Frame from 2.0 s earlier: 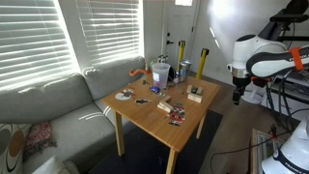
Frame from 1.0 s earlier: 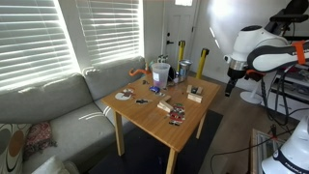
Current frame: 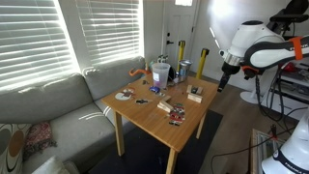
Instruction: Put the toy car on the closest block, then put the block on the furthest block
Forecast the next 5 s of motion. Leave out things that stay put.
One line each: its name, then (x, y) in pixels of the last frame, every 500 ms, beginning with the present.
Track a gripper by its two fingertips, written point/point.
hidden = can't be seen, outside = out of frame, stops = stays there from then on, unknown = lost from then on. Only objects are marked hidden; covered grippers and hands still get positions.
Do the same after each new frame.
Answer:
gripper: (223, 83)/(219, 91) (213, 79)/(211, 87) (204, 80)/(203, 87) (199, 84)/(197, 90) (196, 86)/(194, 92) (196, 87)/(194, 92) (196, 86)/(195, 91) (197, 82)/(196, 87) (199, 84)/(197, 88) (200, 86)/(199, 91) (201, 86)/(200, 91)

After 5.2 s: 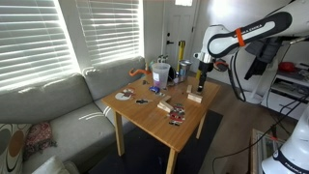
small dark toy car: (199, 89) (199, 89) (199, 89) (199, 89) (199, 89) (199, 89) (199, 89) (199, 89) (199, 89) (197, 85) (194, 83)
light wooden block: (199, 91) (199, 91) (199, 91) (199, 91) (199, 91) (199, 91) (199, 91) (199, 91) (199, 91) (197, 87) (194, 85)
gripper: (201, 86)/(200, 91) (201, 86)/(200, 91) (202, 85)/(200, 91) (201, 87)/(200, 92) (201, 88)/(200, 93) (201, 88)/(199, 92) (201, 87)/(200, 93) (200, 88)/(199, 93) (200, 88)/(199, 93) (200, 83)/(198, 88) (195, 79)/(194, 84)

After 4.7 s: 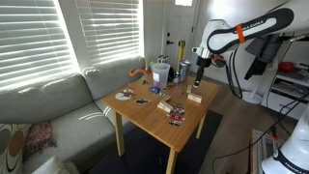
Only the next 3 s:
small dark toy car: (196, 83) (193, 83) (190, 86) stops
light wooden block: (196, 85) (192, 85) (190, 88) stops
gripper: (198, 80)/(197, 86) (193, 80)/(192, 85) (190, 83)/(190, 88) stops

